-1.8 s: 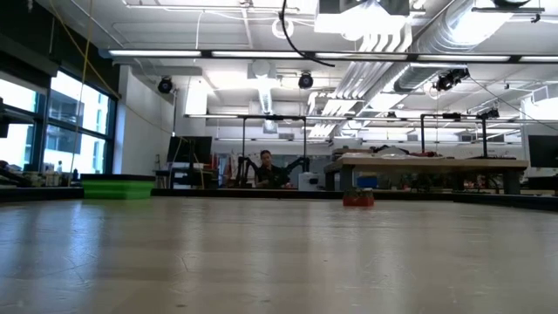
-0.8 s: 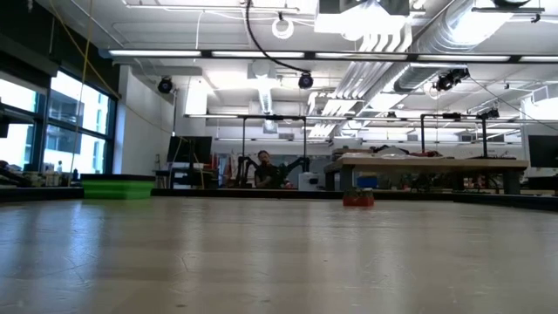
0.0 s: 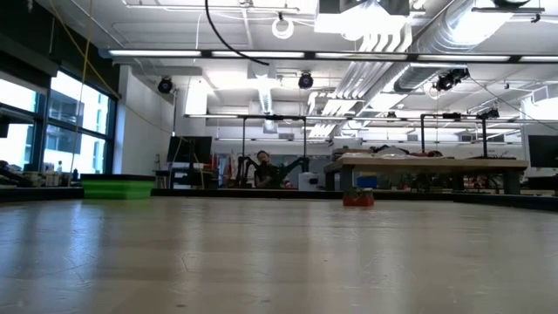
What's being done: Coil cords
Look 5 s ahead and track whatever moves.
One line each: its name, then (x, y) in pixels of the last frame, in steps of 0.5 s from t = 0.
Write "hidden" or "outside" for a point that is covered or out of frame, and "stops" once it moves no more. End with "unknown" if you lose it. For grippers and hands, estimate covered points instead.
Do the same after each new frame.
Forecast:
black cord: (219, 36) (214, 37) (195, 32) (203, 28) (212, 26) (222, 24) (237, 19) (248, 15) (245, 15) (231, 22) (218, 28)

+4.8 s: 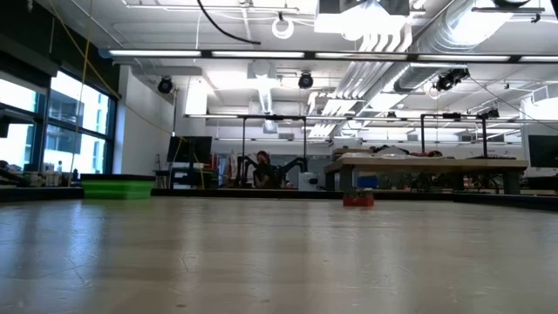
black cord: (219, 28) (216, 29) (214, 30) (215, 29) (233, 18) (251, 6) (335, 26) (310, 17) (308, 18) (306, 19) (303, 19)

